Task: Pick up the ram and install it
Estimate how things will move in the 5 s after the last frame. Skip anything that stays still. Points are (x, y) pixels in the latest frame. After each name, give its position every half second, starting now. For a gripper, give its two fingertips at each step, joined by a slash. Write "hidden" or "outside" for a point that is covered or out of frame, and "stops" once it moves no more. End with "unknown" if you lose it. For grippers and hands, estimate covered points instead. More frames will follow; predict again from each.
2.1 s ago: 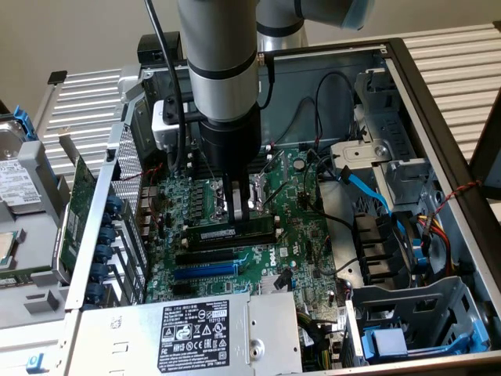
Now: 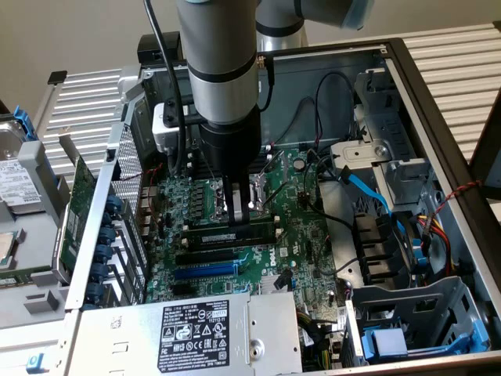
black two-finger gripper: (242, 234)/(242, 230) (242, 236)/(241, 227) (240, 233)/(239, 224) (238, 230)/(238, 222) (237, 229)/(236, 221) (236, 228)/(236, 222) (235, 228)/(235, 223) (234, 227)/(234, 223) (232, 227)/(232, 223) stops

